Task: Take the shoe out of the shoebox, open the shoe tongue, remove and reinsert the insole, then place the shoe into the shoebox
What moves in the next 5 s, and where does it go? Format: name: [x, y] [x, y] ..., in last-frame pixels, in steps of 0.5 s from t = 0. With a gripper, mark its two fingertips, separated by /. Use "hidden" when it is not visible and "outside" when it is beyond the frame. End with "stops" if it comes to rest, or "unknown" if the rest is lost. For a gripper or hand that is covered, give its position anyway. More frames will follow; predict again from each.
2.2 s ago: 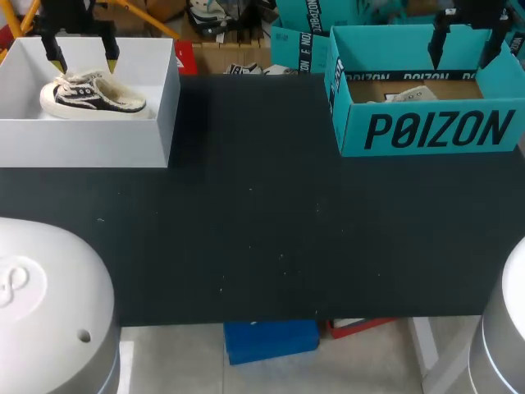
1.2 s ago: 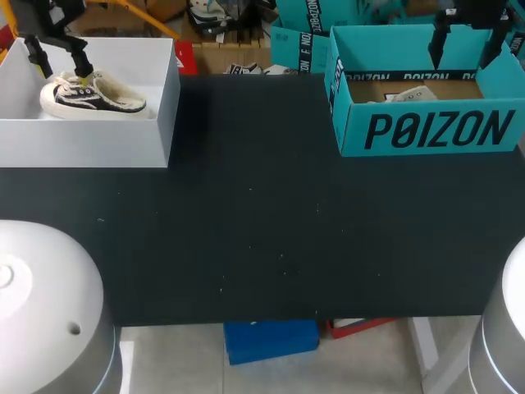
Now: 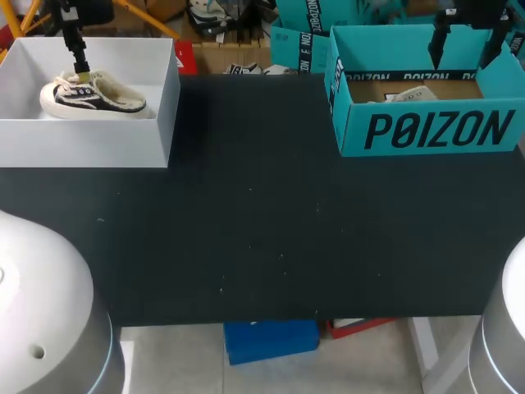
black and white canvas shoe: [94, 98] [94, 98] [94, 98] [94, 98] [94, 98] [94, 98] [94, 99] [94, 99] [87, 74] [87, 41] [128, 56]
robot's left gripper: [81, 57]/[86, 78] [80, 65]/[80, 88] [79, 76]/[78, 98] [89, 80]/[86, 92] [91, 88]/[88, 97] [91, 100]/[88, 109] [94, 107]/[91, 115] [94, 107]/[94, 108] [89, 82]/[89, 82] [90, 48]/[90, 48] [137, 38]/[136, 38]

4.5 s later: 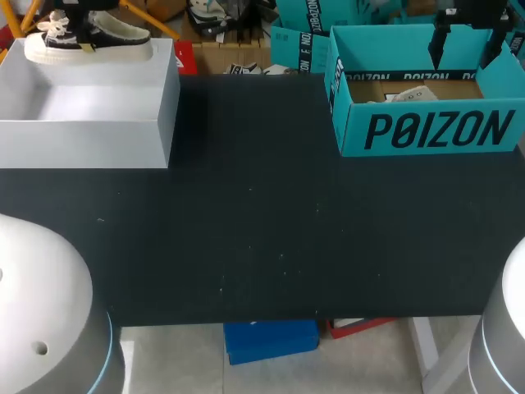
black and white canvas shoe: [87, 41] [128, 56] [168, 71] [193, 104] [219, 137] [238, 167] [237, 180] [235, 193] [234, 198] stops
robot's left gripper: [90, 48]/[90, 48] [137, 38]/[136, 38] [164, 71]/[164, 72] [194, 114]/[194, 115] [235, 146]/[235, 147] [256, 170]/[256, 171] [253, 183]/[253, 183] [248, 197]/[248, 197] [244, 206]/[244, 207] [241, 196]/[241, 214] [240, 162]/[239, 191]

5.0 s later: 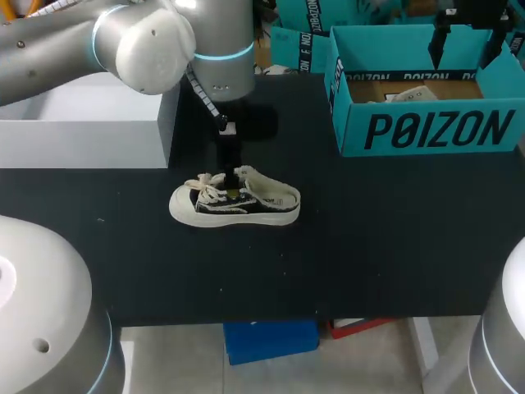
robot's left gripper: [240, 162]/[239, 191] [215, 129]/[213, 159] [184, 115]/[182, 144] [178, 116]/[176, 145] stops
robot's right gripper: [436, 65]/[477, 63] [436, 65]/[477, 63] [436, 65]/[477, 63] [415, 47]/[454, 36] [415, 70]/[441, 44] [405, 74]/[410, 40] [388, 109]/[373, 76] [366, 131]/[360, 94] [364, 139]/[360, 100] [343, 149]/[343, 111] [329, 182]/[330, 145]

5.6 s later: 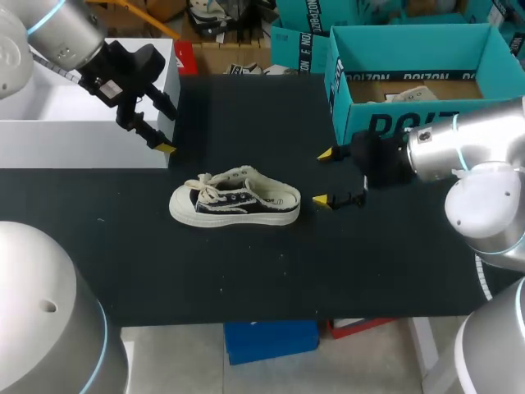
robot's left gripper: [178, 117]/[175, 146] [178, 117]/[175, 146] [178, 117]/[175, 146] [178, 117]/[175, 146] [178, 117]/[175, 146] [178, 117]/[175, 146] [213, 128]/[220, 155] [234, 142]/[256, 165] [244, 143]/[265, 166] [239, 145]/[268, 165] [231, 162]/[269, 175]
robot's right gripper: [316, 198]/[320, 163] [299, 214]/[299, 180] [290, 220]/[289, 187] [282, 218]/[281, 187] [278, 220]/[279, 189] [278, 221]/[279, 194] stops

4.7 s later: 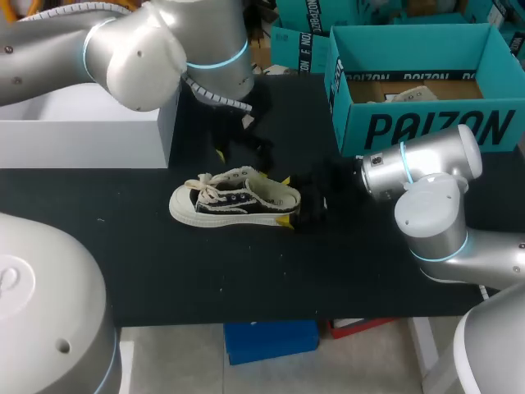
robot's left gripper: [234, 155]/[267, 171] [232, 163]/[273, 175] [237, 168]/[277, 178] [230, 180]/[267, 192] [235, 185]/[258, 193] [245, 187]/[246, 188] [245, 176]/[246, 176] [242, 164]/[243, 164] [225, 161]/[226, 161] [205, 164]/[206, 164] [186, 175]/[187, 175]

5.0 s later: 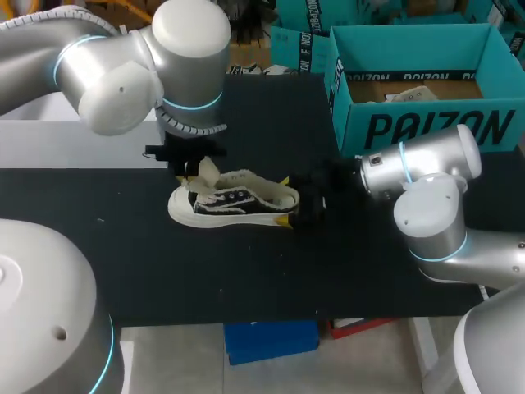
robot's left gripper: [186, 175]/[187, 175] [178, 186]/[179, 186] [164, 183]/[192, 182] [174, 160]/[214, 166] [207, 136]/[239, 155] [228, 125]/[242, 149] [236, 129]/[232, 144] [236, 134]/[236, 134] [231, 145]/[231, 145] [230, 146]/[230, 146] [231, 161]/[231, 161]

